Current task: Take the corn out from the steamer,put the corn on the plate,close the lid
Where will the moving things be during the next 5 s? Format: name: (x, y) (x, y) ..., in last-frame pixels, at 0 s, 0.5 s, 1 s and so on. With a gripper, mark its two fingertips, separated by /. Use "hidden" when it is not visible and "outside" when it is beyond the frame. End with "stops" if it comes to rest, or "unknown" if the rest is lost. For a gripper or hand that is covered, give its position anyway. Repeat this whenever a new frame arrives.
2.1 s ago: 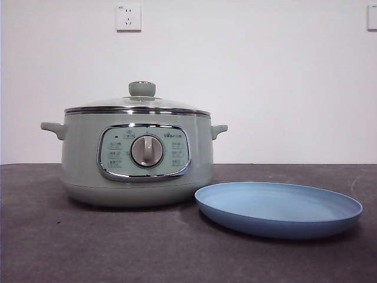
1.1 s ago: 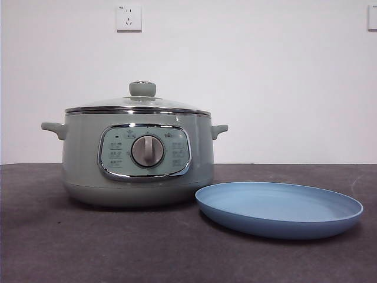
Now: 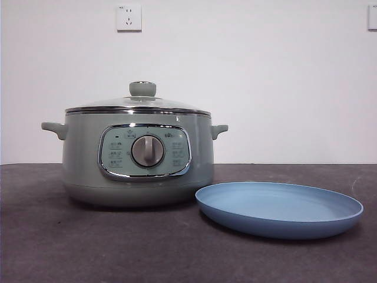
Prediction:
left gripper: outside outside (97, 36)/(130, 23) (119, 68)/(154, 56) (129, 92)/(165, 86) (130, 95)/(161, 91) (138, 95)/(157, 93) (139, 88)/(159, 85) outside outside outside
right gripper: outside outside outside outside outside outside outside outside outside (259, 0)/(286, 17) (178, 4)/(218, 46)

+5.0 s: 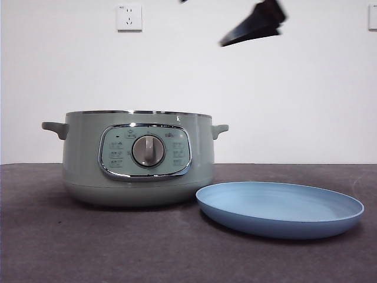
glass lid with knob: hidden hidden hidden hidden hidden hidden hidden hidden hidden (80, 16) (121, 75)
yellow corn: hidden hidden hidden hidden (142, 103) (212, 61) (272, 99) (285, 179) (283, 200) stops
right gripper: (181, 2)/(220, 44) (122, 65)/(169, 85) (114, 135)/(160, 136) (116, 152)/(147, 151) (120, 122)/(145, 119) (187, 64)/(215, 54) (243, 99)/(271, 90) (256, 170)/(282, 167) (252, 160)/(288, 164) (265, 78)/(313, 97) (348, 0)/(365, 15)

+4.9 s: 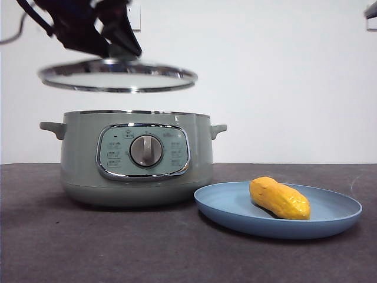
glass lid with knob: (118, 73) (135, 82) (138, 100) stops
left gripper: (116, 57)/(140, 54) (131, 69)/(153, 65) (137, 91)/(157, 87) (139, 96)/(159, 93) (140, 96)/(160, 93) (131, 96)/(166, 90) (110, 39)/(148, 33) (93, 2)/(130, 0) outside outside outside
right gripper: (348, 0)/(365, 15) outside outside outside outside outside outside (351, 0)/(368, 36) (356, 4)/(374, 47) (357, 19)/(367, 36) (363, 28)/(361, 29)

